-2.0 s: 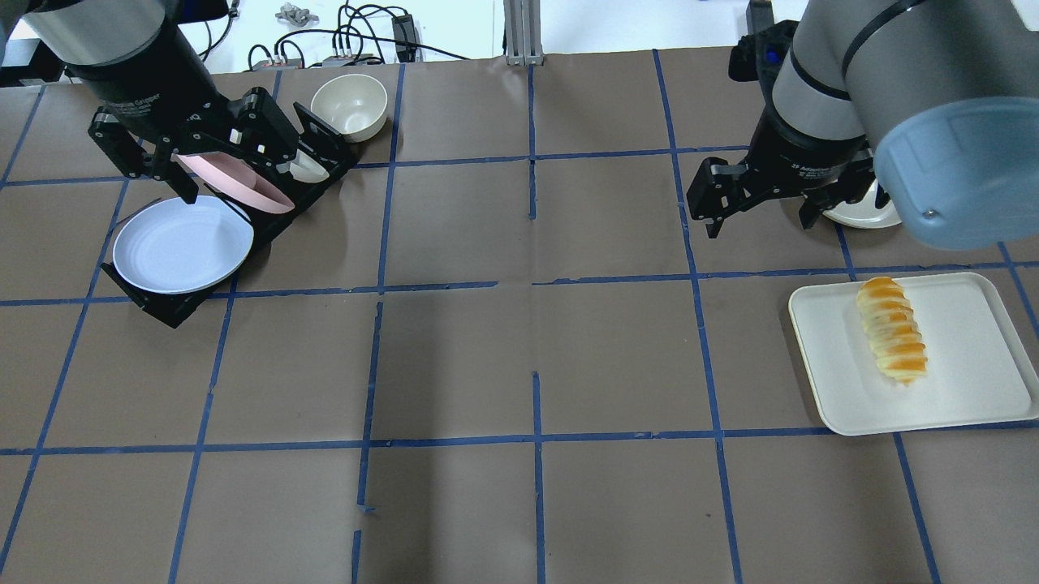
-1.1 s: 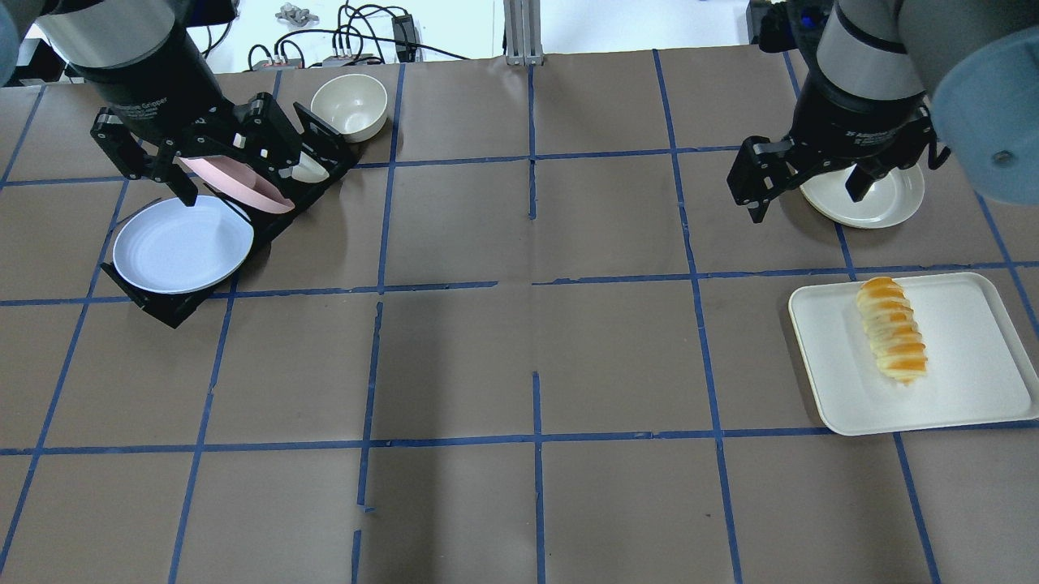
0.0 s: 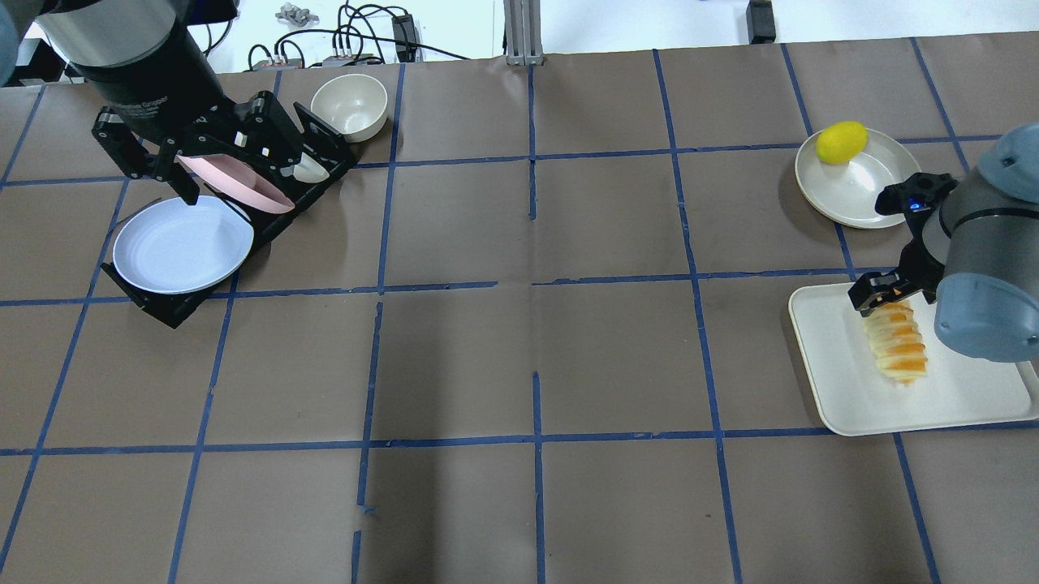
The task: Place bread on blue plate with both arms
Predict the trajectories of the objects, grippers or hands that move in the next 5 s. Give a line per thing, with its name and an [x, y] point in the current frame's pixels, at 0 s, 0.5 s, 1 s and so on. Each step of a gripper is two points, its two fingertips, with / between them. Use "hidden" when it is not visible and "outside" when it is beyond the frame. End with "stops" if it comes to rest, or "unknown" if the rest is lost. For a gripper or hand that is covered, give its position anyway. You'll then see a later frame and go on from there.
striped golden bread roll: [893, 329] [892, 333] [891, 337] [904, 324] [922, 260] [895, 180] [839, 141] [791, 124] [772, 127] [765, 130] [761, 131]
robot's left gripper: [201, 198]/[288, 190] [200, 198]/[288, 190] [194, 198]/[283, 190] [97, 197]/[182, 190] [30, 214]/[98, 211] [28, 210]/[77, 210] [73, 215]/[111, 215] [103, 223]/[135, 222] [124, 237]/[145, 235] [130, 237]/[134, 236] [115, 227]/[117, 227]
robot's right gripper: [864, 312]/[922, 303] [856, 325]/[910, 320] [859, 340]/[902, 333] [886, 326]/[898, 324] [906, 267]/[916, 264] [875, 175]/[886, 172] [809, 122]/[820, 120] [763, 117]/[774, 115] [746, 121]/[757, 120] [740, 125]/[751, 123] [739, 127]/[749, 125]

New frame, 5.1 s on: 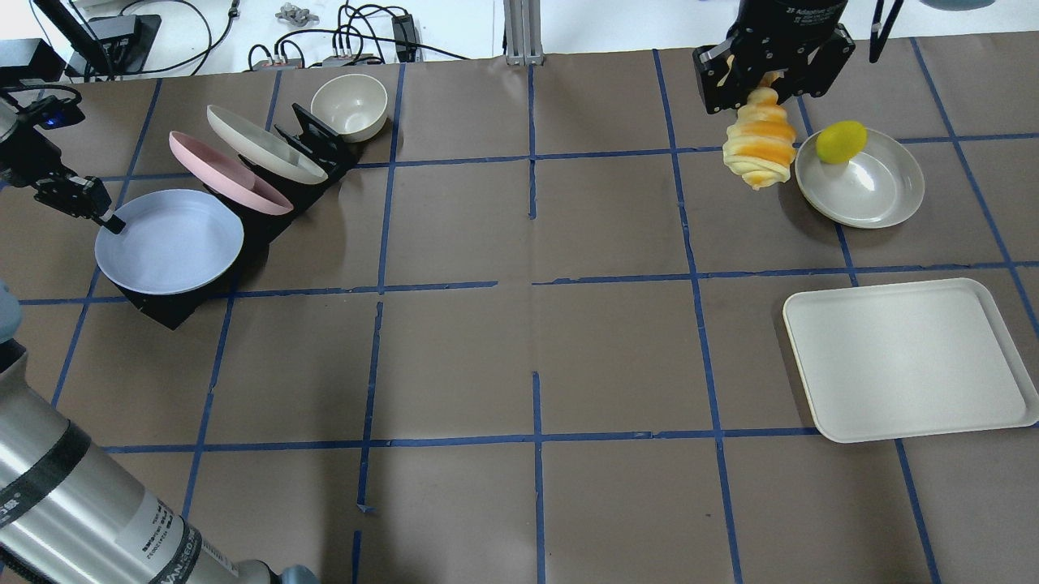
striped golden bread roll: [761, 131] [761, 133] [761, 135] [761, 136] [761, 136] [761, 136] [760, 138] [707, 147] [605, 190] [530, 231] [528, 264]
blue plate: [169, 242] [163, 243] [190, 258] [310, 276] [426, 262] [502, 255] [513, 272] stops
robot's left gripper: [113, 226]/[115, 226] [106, 227]/[108, 227] [132, 247]/[134, 247] [246, 264]/[249, 264] [364, 249]/[366, 248] [444, 243]/[447, 243] [449, 239]/[472, 238] [352, 209]/[407, 206] [236, 191]/[308, 189] [198, 182]/[283, 181] [195, 184]/[282, 183]
robot's right gripper: [739, 127]/[749, 125] [739, 129]/[750, 127] [739, 131]/[750, 129] [739, 132]/[750, 131] [740, 132]/[750, 131] [740, 132]/[750, 131] [739, 133]/[749, 131] [680, 142]/[690, 140] [567, 175]/[575, 174] [523, 222]/[530, 220] [524, 256]/[531, 255]

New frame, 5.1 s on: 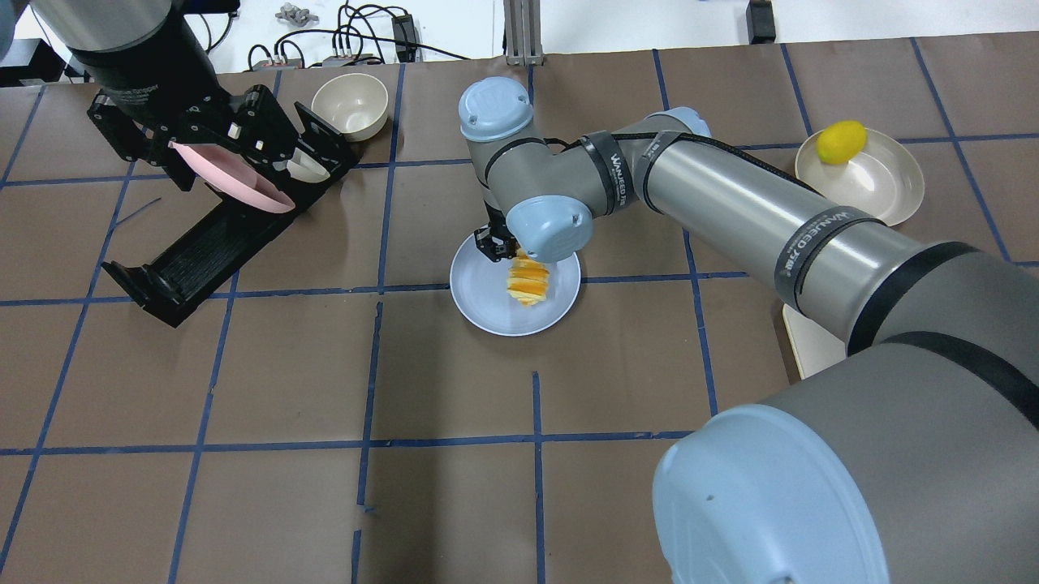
robot's right gripper: [525, 259]/[531, 258] [524, 263]/[532, 261] [508, 261]/[548, 254] [492, 184]/[553, 174] [563, 66]/[629, 64] [610, 60]/[678, 57] [681, 59]/[756, 50] [694, 76]/[776, 71] [706, 151]/[790, 144] [717, 160]/[801, 152] [718, 159]/[803, 151]

